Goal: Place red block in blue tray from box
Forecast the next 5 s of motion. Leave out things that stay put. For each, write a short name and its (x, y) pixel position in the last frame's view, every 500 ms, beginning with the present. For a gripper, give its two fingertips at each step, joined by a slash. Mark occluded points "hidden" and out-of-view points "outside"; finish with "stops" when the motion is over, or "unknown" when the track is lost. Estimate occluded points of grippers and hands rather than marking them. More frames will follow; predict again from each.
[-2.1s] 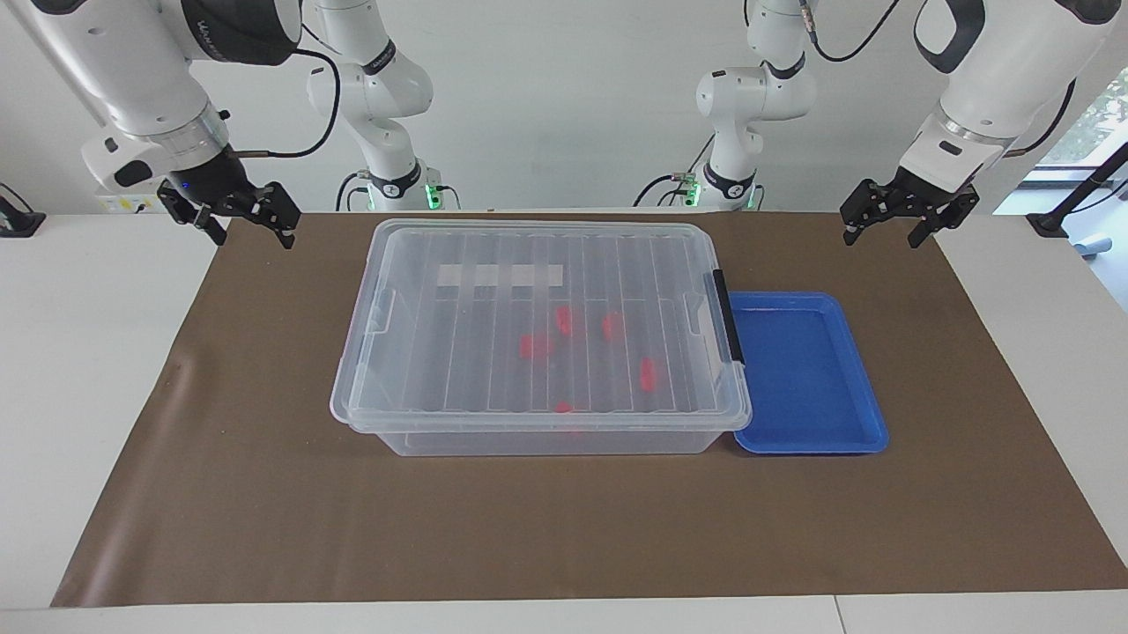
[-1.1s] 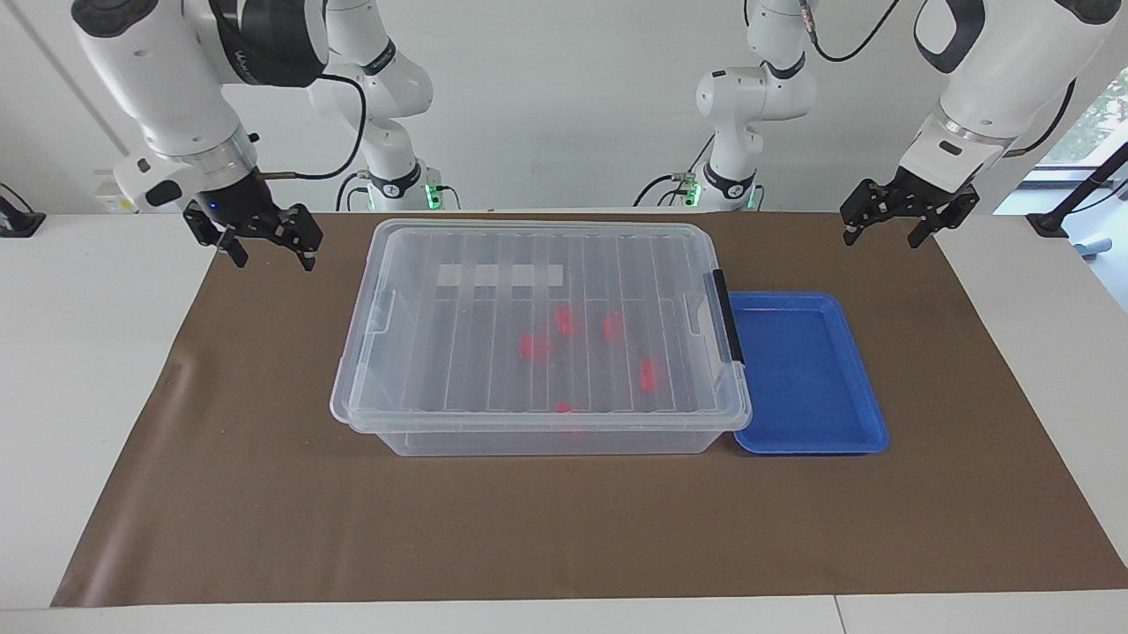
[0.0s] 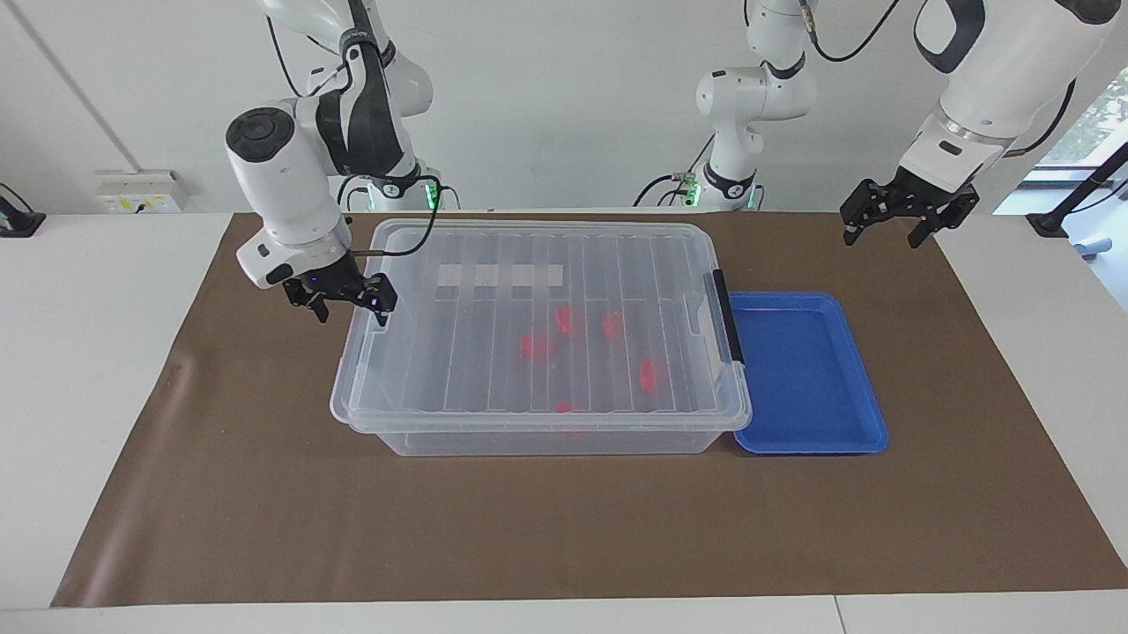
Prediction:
clear plastic lid: (541, 322) (535, 321) (512, 321) (476, 321) (440, 320) (423, 319) (418, 319) stops
robot's left gripper: (854, 239)/(915, 240) (854, 239)/(915, 240) (854, 239)/(915, 240) (854, 239)/(915, 240) (853, 239)/(914, 240) (813, 241)/(875, 246) (691, 253)/(749, 255) (644, 303)/(697, 306) (627, 341)/(675, 344) (618, 363)/(662, 365) (634, 369)/(651, 370)
robot's right gripper: (327, 318)/(381, 322) (321, 321)/(375, 325) (284, 324)/(339, 324) (244, 323)/(300, 322) (217, 321)/(273, 318) (199, 318)/(256, 314) (192, 317)/(249, 312) (189, 317)/(246, 311) (188, 308)/(250, 302) (196, 261)/(262, 256) (196, 258)/(262, 253)

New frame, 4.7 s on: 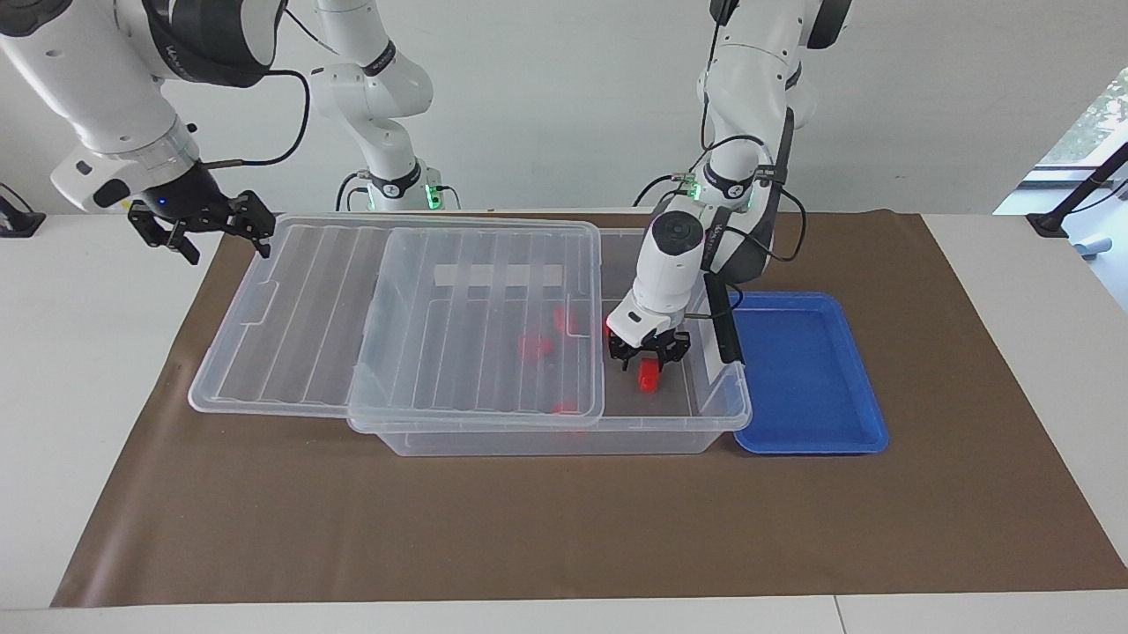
clear plastic lid: (409, 317) (409, 317) (409, 317) (409, 317) (409, 317) (409, 317) (409, 317) (409, 317) (409, 317) (424, 319) (447, 321)
red block: (649, 373) (651, 372) (664, 339) (743, 319) (799, 338) (798, 369) (793, 381) stops
robot's left gripper: (624, 367)/(657, 368) (639, 366)/(656, 366) (657, 319)/(676, 319) (740, 297)/(759, 296) (793, 331)/(811, 331) (784, 364)/(802, 365) (774, 371)/(811, 372) (791, 344)/(843, 346) (844, 297)/(903, 297) (872, 264)/(933, 263) (866, 249)/(927, 249)
robot's right gripper: (197, 258)/(263, 253) (195, 258)/(261, 252) (195, 258)/(261, 252) (195, 258)/(261, 252) (195, 258)/(261, 252) (197, 258)/(260, 253) (190, 275)/(199, 274) (194, 308)/(194, 308) (213, 320)/(214, 320) (237, 324)/(237, 324) (259, 327)/(260, 327)

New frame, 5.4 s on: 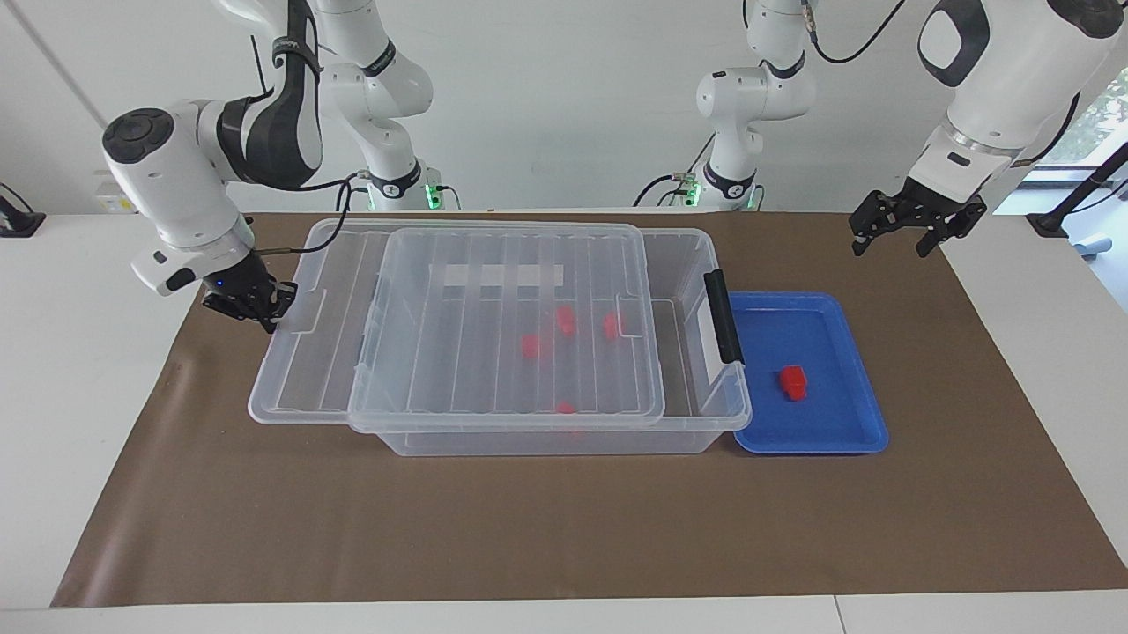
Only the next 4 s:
clear plastic lid: (465, 322) (492, 322) (514, 322) (530, 322) (537, 321) stops
robot's right gripper: (284, 329)/(284, 329) (310, 330)/(311, 330) (328, 329)/(329, 329) (339, 328)/(339, 328) (344, 328)/(345, 328) (347, 328)/(348, 328) (343, 319)/(343, 319) (271, 254)/(290, 255) (227, 243)/(289, 248)

